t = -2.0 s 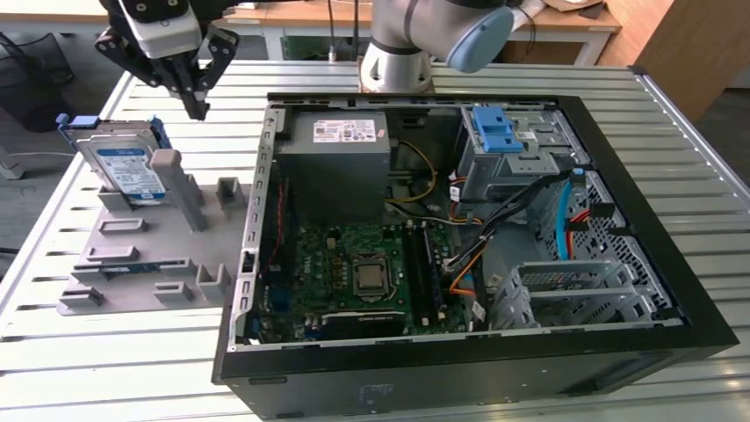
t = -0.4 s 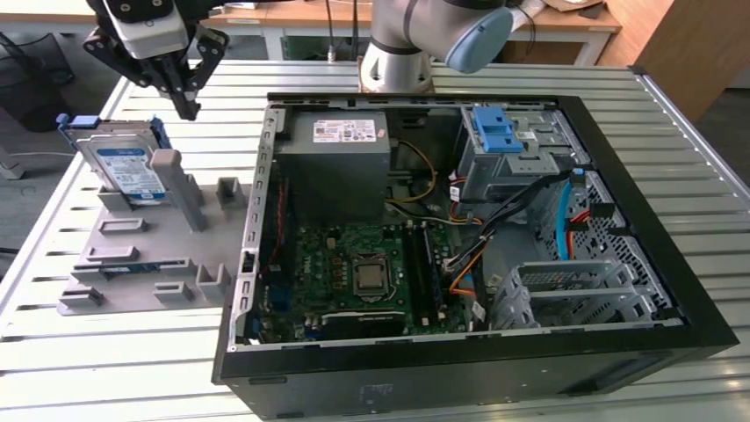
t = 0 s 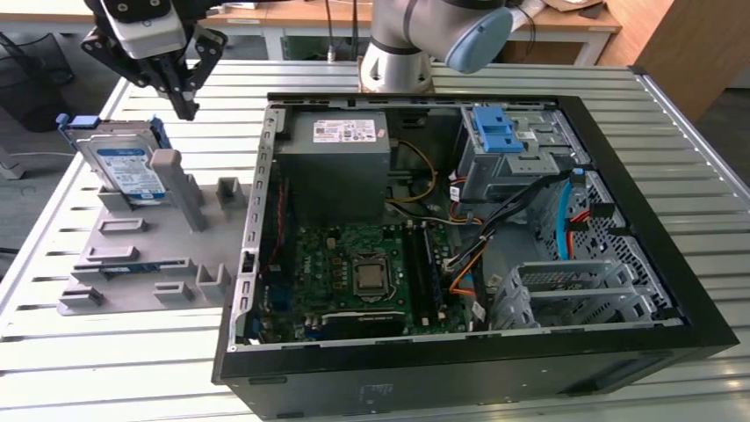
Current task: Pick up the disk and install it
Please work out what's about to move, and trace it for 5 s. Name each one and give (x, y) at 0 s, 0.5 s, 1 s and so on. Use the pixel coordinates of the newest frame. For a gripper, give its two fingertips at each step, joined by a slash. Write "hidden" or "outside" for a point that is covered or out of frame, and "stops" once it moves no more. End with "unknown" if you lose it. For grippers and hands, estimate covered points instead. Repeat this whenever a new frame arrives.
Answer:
gripper: (189, 115)/(189, 115) (184, 115)/(183, 115) (180, 115)/(180, 115) (180, 113)/(180, 113) (177, 112)/(176, 112) (177, 112)/(176, 112) (174, 112)/(173, 112) (163, 112)/(163, 112) (149, 112)/(149, 112) (139, 111)/(138, 110) (135, 109)/(134, 109)

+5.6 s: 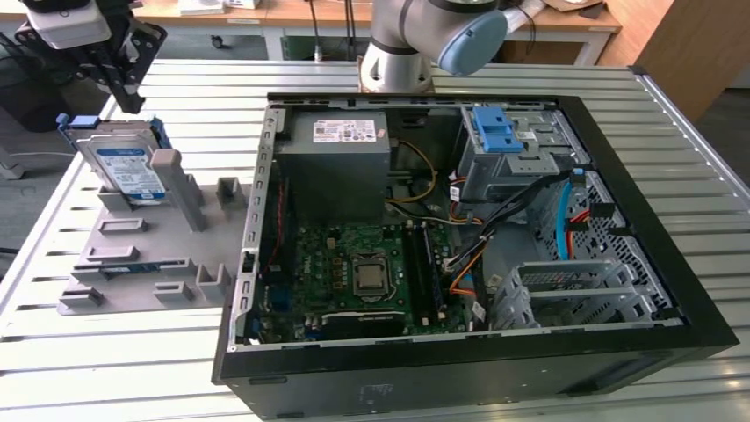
gripper: (135, 109)/(134, 109) (133, 109)/(133, 109) (119, 109)/(118, 109) (101, 109)/(101, 109) (91, 109)/(90, 109) (90, 109)/(90, 109) (89, 109)/(89, 109) (86, 109)/(85, 109) (78, 110)/(77, 110) stops

